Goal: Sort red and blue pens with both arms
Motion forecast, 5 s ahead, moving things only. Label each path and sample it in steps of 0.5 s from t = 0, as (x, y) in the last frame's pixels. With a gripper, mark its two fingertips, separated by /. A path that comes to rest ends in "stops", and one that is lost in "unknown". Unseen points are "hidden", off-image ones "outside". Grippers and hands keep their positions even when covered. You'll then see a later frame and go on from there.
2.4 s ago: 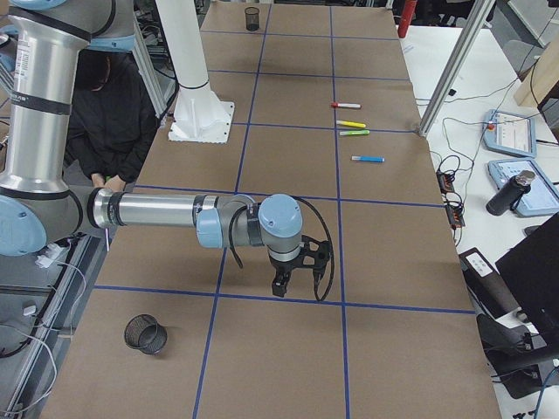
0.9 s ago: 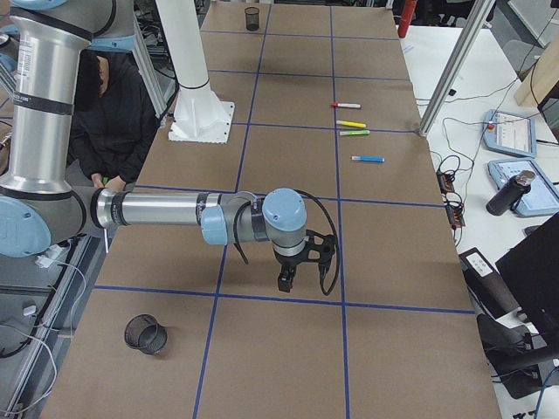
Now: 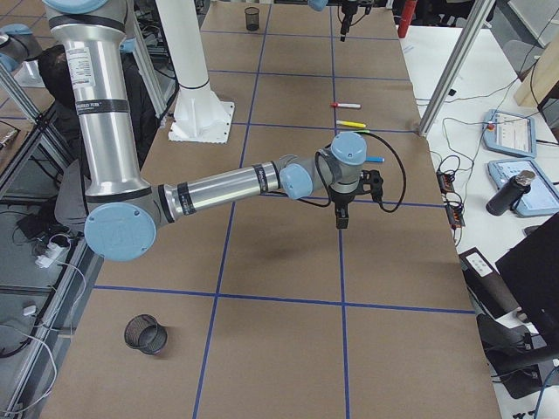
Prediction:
white pen with red cap: (346, 106) (346, 106) (346, 106) (346, 106) (346, 106) (346, 106) (346, 106) (348, 99) (351, 91) (360, 75) (364, 65)
robot's left gripper: (344, 34)/(341, 42) (349, 66)/(348, 75) (347, 88)/(347, 98) (339, 99)/(339, 108) (339, 101)/(339, 109) (339, 102)/(340, 108) (339, 103)/(339, 108) (340, 103)/(340, 105) (345, 91)/(346, 92) (354, 74)/(355, 76) (359, 60)/(359, 61)
robot's right gripper: (337, 201)/(340, 226) (338, 176)/(340, 198) (346, 156)/(346, 177) (349, 152)/(348, 172) (348, 151)/(348, 171) (347, 149)/(347, 169) (347, 149)/(347, 169) (348, 147)/(347, 167) (355, 144)/(355, 164) (362, 138)/(363, 156) (364, 140)/(366, 155)

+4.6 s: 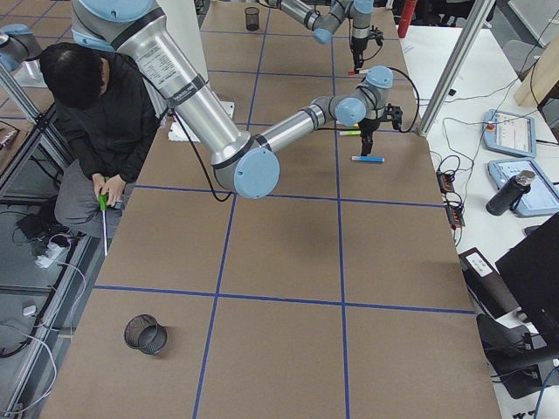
blue pen: (368, 159) (368, 159) (368, 159) (368, 159) (368, 159) (368, 159) (368, 159) (371, 160) (382, 162) (392, 173) (396, 198)
white pen with red cap: (362, 72) (365, 63) (367, 56) (366, 54) (365, 53) (363, 51) (361, 49) (358, 44) (352, 27) (348, 16) hidden
robot's left gripper: (356, 71)/(356, 73) (359, 59)/(360, 60) (359, 58)/(360, 59) (359, 56)/(360, 57) (355, 54)/(355, 55) (352, 52)/(353, 54) (351, 51)/(352, 52) (351, 49)/(352, 50) (347, 37)/(347, 38) (337, 8)/(338, 10) outside
robot's right gripper: (363, 138)/(365, 155) (363, 142)/(365, 157) (358, 150)/(360, 163) (356, 153)/(358, 164) (355, 155)/(356, 164) (354, 156)/(356, 164) (354, 158)/(355, 161) (357, 156)/(357, 159) (368, 153)/(368, 155) (376, 173)/(377, 176) (382, 202)/(385, 205)

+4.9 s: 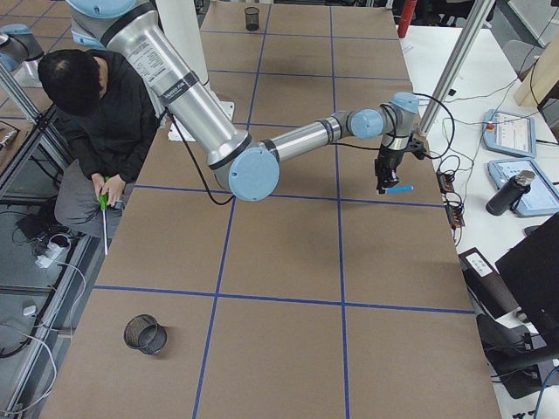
blue pen: (396, 190) (396, 219) (390, 244) (380, 258) (365, 265) (350, 272) (337, 272) (324, 271) (317, 275) (298, 284) (277, 293)
robot's left gripper: outside outside outside outside outside outside outside (249, 2)/(251, 2) (245, 3)/(254, 3) outside outside
robot's right gripper: (380, 193)/(382, 196) (382, 220)/(385, 222) (372, 247)/(375, 250) (359, 268)/(362, 271) (343, 267)/(346, 272) (327, 270)/(329, 274) (310, 263)/(311, 267) (302, 265)/(303, 270) (296, 270)/(297, 275) (286, 275)/(286, 281) (254, 282)/(253, 287)

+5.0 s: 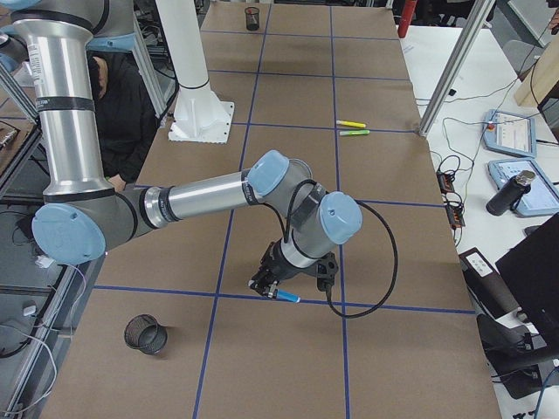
blue pen: (277, 293) (226, 312) hidden hidden hidden hidden hidden hidden hidden hidden (141, 334)
robot's left gripper: outside outside outside outside outside outside outside outside outside outside outside/(318, 1)
robot's right gripper: (254, 282)/(253, 287) (208, 299)/(206, 305) (159, 300)/(156, 305) (123, 289)/(119, 294) (115, 291)/(110, 296) (114, 298)/(109, 302) (118, 303)/(110, 311) (149, 318)/(121, 347) (197, 331)/(172, 364) (264, 325)/(246, 359) (305, 278)/(295, 310)

